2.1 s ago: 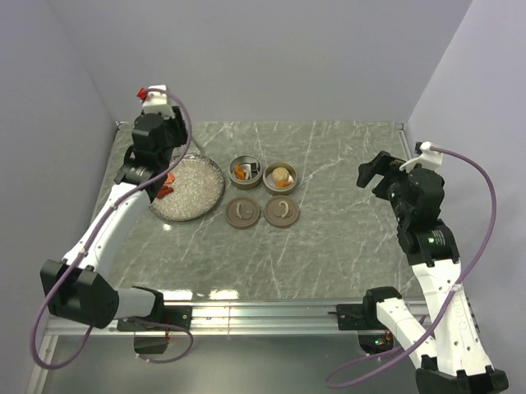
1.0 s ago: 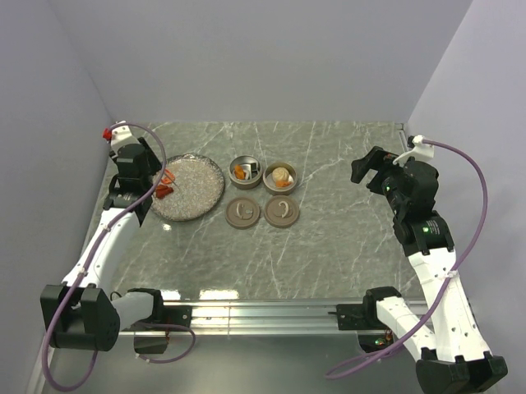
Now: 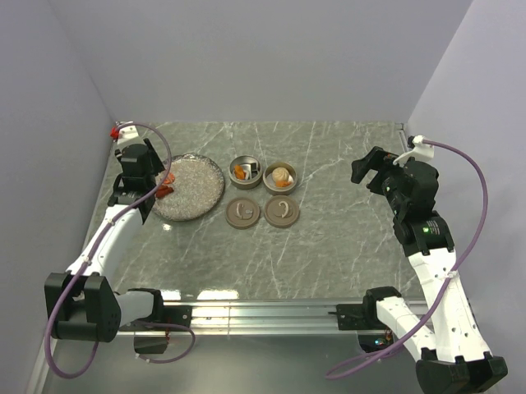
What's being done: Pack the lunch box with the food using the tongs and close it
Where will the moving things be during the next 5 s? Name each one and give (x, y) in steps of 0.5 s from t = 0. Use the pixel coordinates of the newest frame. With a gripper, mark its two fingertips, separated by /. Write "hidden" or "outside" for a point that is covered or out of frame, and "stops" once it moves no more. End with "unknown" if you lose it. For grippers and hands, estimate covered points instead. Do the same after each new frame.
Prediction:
metal tongs: (159, 176) (158, 176) (178, 164) (229, 147) (255, 146) (272, 157) (272, 157) (257, 149) (177, 145) (154, 164) (151, 167)
dark red sausage: (164, 192) (164, 192) (184, 180) (234, 164) (259, 162) (273, 175) stops
robot's left gripper: (139, 161)/(152, 156) (141, 159)/(151, 156) (155, 148)/(165, 146) (216, 124)/(226, 124) (250, 124)/(259, 127) (268, 136)/(277, 140) (267, 135)/(279, 139) (252, 124)/(263, 128) (157, 125)/(171, 122) (136, 152)/(148, 145) (133, 154)/(143, 146)

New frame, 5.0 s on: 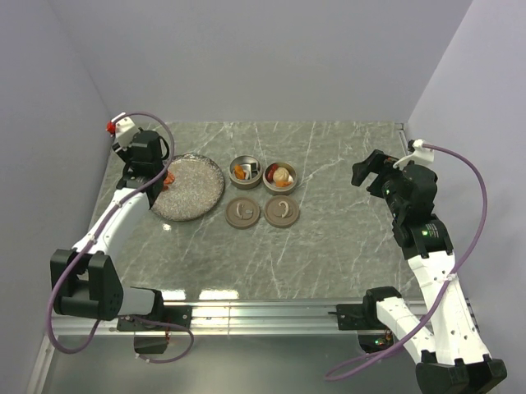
metal tongs: (151, 167) (151, 169) (152, 169) (157, 165) (187, 149) (236, 150) (236, 150) (238, 150) (227, 149) (174, 151) (156, 153)
reddish-brown meat piece: (162, 187) (162, 187) (162, 187) (167, 183) (200, 163) (246, 167) stops
robot's left gripper: (132, 154)/(143, 146) (129, 158)/(140, 150) (132, 157)/(139, 152) (136, 155)/(142, 151) (180, 124)/(186, 122) (227, 129)/(233, 128) (226, 128)/(232, 127) (225, 129)/(235, 127) (210, 123)/(220, 120) (145, 123)/(156, 119) (138, 124)/(149, 121)

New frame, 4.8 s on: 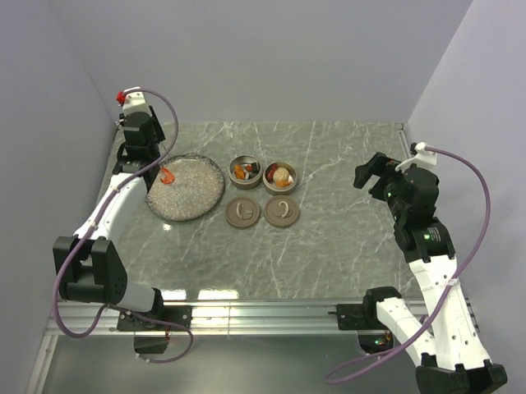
metal tongs: (156, 153) (157, 154) (159, 157) (160, 157) (177, 153) (221, 143) (261, 142) (274, 150) (278, 151) (272, 152) (192, 162)
orange shrimp: (167, 176) (167, 176) (167, 176) (169, 176) (188, 174) (231, 165) (267, 166) (276, 177) stops
robot's left gripper: (141, 126)/(152, 123) (140, 127)/(150, 124) (145, 133)/(154, 131) (147, 133)/(154, 131) (157, 130)/(163, 128) (215, 118)/(222, 118) (261, 111)/(268, 112) (270, 123)/(276, 124) (274, 126)/(281, 127) (278, 123)/(287, 125) (214, 93)/(223, 94)
robot's right gripper: (358, 167)/(387, 177) (358, 167)/(387, 177) (356, 167)/(385, 176) (355, 166)/(384, 175) (355, 166)/(383, 174) (360, 165)/(389, 174) (367, 169)/(397, 179) (370, 169)/(400, 180) (368, 169)/(398, 180) (368, 169)/(398, 180) (361, 164)/(390, 173)

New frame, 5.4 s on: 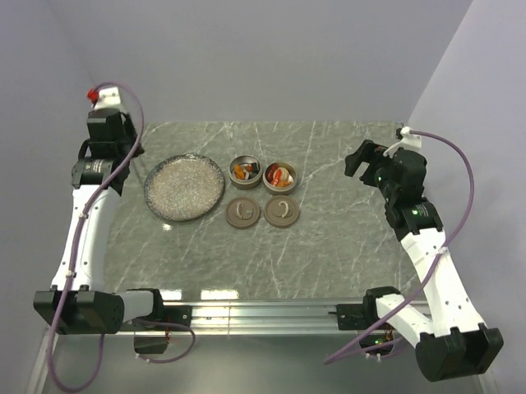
metal tongs: (133, 168) (126, 210) (125, 216) (127, 202) (125, 197) stops
round brown lid: (281, 212) (281, 212) (281, 212) (281, 212) (281, 212) (281, 212) (281, 212) (281, 212) (280, 212) (282, 213) (290, 195)
robot's left gripper: (125, 142)/(134, 140) (111, 185)/(119, 181) (119, 191)/(128, 187) (116, 178)/(126, 175) (109, 178)/(133, 170) (95, 147)/(122, 137) (154, 143)/(179, 137) (146, 150)/(173, 141) (140, 152)/(168, 142) (141, 158)/(168, 149) (138, 161)/(166, 151)
robot's right gripper: (348, 157)/(376, 165) (342, 152)/(369, 158) (349, 158)/(376, 165) (347, 163)/(375, 171) (348, 160)/(376, 168) (341, 161)/(368, 167) (287, 201)/(310, 200) (277, 206)/(295, 204) (277, 208)/(288, 206) (281, 211)/(281, 211) (298, 202)/(299, 202)

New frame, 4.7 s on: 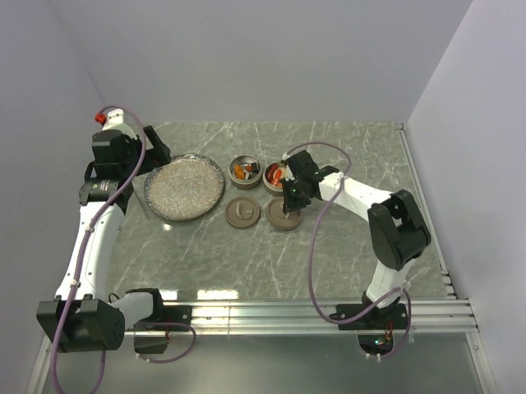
round brown lid: (284, 213) (296, 179) (284, 176) (284, 174) (280, 177) stops
robot's left gripper: (140, 159)/(168, 149) (138, 161)/(166, 152) (135, 163)/(163, 153) (133, 165)/(162, 156) (133, 166)/(162, 156) (133, 166)/(162, 157) (134, 166)/(163, 156) (152, 170)/(181, 164) (215, 197)/(240, 196) (224, 203)/(250, 200) (233, 203)/(256, 201)
robot's right gripper: (285, 211)/(286, 210) (298, 178)/(299, 177) (286, 174)/(286, 174) (285, 171)/(285, 171) (281, 173)/(282, 173) (280, 175)/(281, 175) (271, 181)/(284, 178) (272, 144)/(295, 140) (313, 142)/(337, 143) (331, 154)/(350, 157) (340, 154)/(359, 156)

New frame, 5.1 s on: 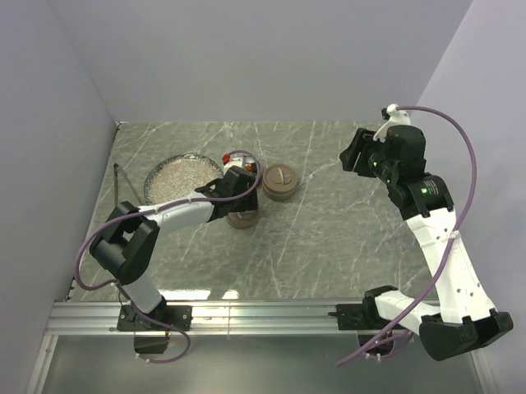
round brown lid: (242, 213) (242, 213) (240, 205) (241, 166) (241, 165) (243, 170) stops
robot's left gripper: (234, 204)/(255, 203) (238, 209)/(249, 208) (239, 205)/(239, 205) (238, 155)/(238, 155) (240, 161)/(240, 161) (243, 165)/(243, 165) (244, 165)/(244, 165) (246, 166)/(246, 166) (245, 166)/(246, 166) (235, 157)/(254, 156) (162, 132)/(191, 122)
robot's right gripper: (342, 154)/(360, 157) (343, 157)/(361, 159) (343, 158)/(360, 161) (342, 161)/(359, 163) (347, 165)/(364, 168) (347, 165)/(364, 168) (348, 165)/(365, 168) (349, 166)/(365, 170) (349, 167)/(366, 170) (348, 166)/(367, 170) (354, 164)/(375, 168)

